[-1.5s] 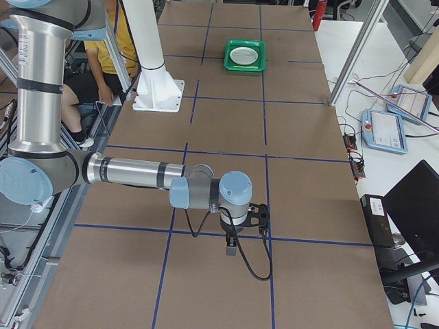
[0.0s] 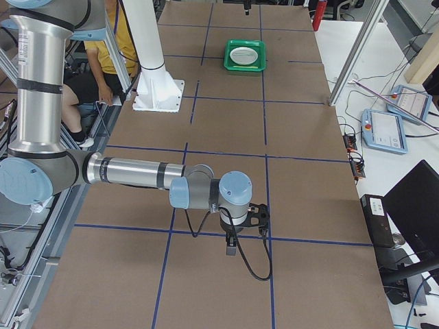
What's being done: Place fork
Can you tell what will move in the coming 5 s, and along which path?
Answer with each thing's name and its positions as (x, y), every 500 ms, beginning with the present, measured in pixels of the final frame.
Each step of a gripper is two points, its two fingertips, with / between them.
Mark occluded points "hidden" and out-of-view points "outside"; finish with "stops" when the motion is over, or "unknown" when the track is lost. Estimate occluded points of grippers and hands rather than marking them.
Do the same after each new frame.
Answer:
pale plastic fork: (244, 56) (244, 56) (244, 56) (244, 56) (244, 56) (244, 55) (244, 54) (244, 53) (245, 50) (247, 46) (248, 43)
right gripper: (247, 15)/(247, 13) (246, 35)/(246, 33) (244, 50)/(244, 48) (240, 57)/(240, 55) (239, 57)/(239, 55) (239, 56)/(239, 55) (239, 55)/(239, 53) (239, 54)/(239, 52) (240, 50)/(240, 49) (242, 47)/(242, 45) (244, 43)/(244, 42)

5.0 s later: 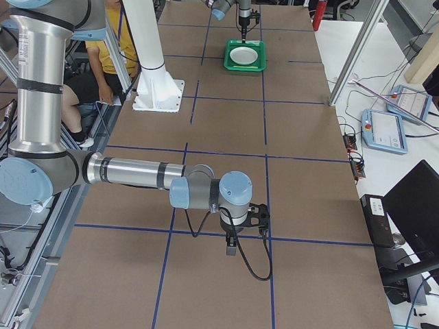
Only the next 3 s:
right gripper: (244, 43)/(244, 42) (244, 44)/(244, 42) (244, 40)/(244, 38) (247, 30)/(247, 28) (250, 21)/(250, 19) outside outside

